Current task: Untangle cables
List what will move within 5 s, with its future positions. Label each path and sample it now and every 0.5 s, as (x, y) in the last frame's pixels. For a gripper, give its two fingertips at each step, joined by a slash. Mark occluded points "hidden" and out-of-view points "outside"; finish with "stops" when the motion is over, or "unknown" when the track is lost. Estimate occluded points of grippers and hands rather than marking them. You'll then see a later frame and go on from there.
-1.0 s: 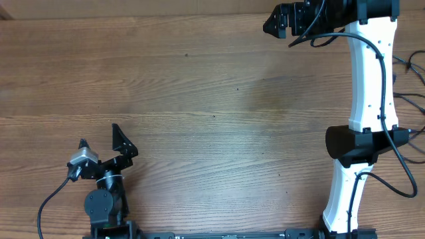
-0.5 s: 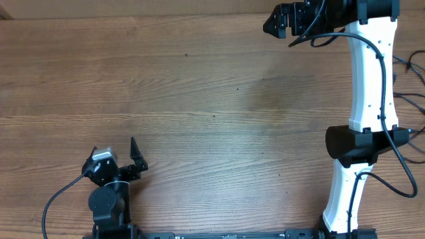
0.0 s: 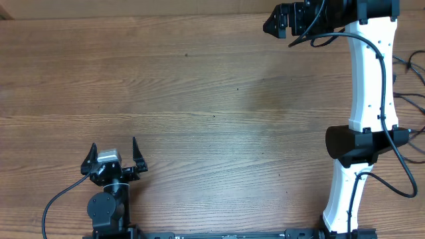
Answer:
robot's right gripper: (267, 30)/(296, 29) (267, 30)/(296, 29) (267, 30)/(296, 29) (270, 15)/(301, 9) (271, 51)/(301, 39) (283, 100)/(317, 87) (290, 128)/(323, 118) (298, 138)/(331, 132) (303, 136)/(338, 131) stops

